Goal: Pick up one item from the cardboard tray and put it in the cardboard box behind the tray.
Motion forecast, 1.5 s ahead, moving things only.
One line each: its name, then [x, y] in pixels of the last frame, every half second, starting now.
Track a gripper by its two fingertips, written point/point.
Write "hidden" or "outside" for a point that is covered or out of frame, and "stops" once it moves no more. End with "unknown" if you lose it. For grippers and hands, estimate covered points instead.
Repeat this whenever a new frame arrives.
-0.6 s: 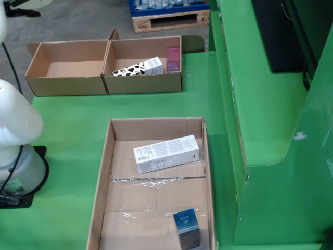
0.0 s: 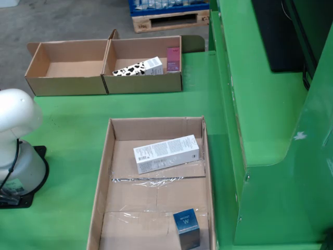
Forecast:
robot's right gripper: outside outside outside/[11, 23] outside/[19, 47]

